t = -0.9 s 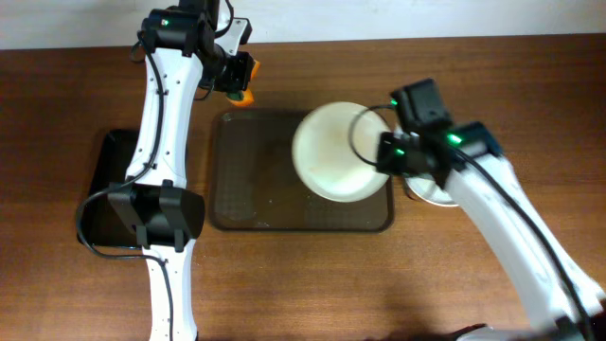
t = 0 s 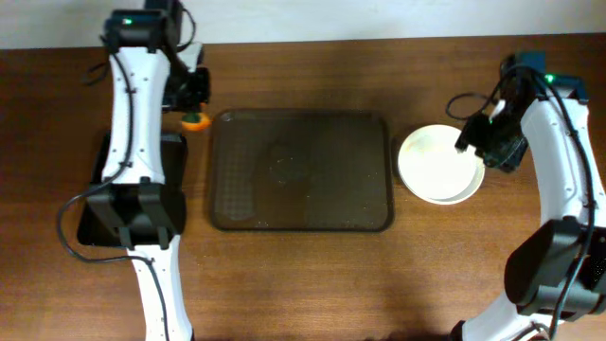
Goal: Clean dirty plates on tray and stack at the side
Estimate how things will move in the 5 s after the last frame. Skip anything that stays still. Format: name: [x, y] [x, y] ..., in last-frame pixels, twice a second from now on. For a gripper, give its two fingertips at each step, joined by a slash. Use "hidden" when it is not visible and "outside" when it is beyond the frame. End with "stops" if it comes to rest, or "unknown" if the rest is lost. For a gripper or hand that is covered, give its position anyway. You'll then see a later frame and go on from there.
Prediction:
orange and green sponge: [195, 112] [142, 173] [149, 182] stops
robot's left gripper: [197, 109]/[197, 109] [121, 180]/[140, 172] [88, 82]/[146, 65] [90, 83]/[147, 66] [90, 84]/[148, 67] [90, 84]/[148, 67] [90, 84]/[148, 67] [113, 135]/[172, 134] [146, 210]/[201, 215] [150, 214]/[204, 219] [150, 214]/[204, 219]
robot's right gripper: [450, 147]/[477, 159] [401, 132]/[439, 139] [415, 122]/[463, 126] [440, 123]/[500, 121] [428, 197]/[480, 185] [413, 211]/[459, 202] stops

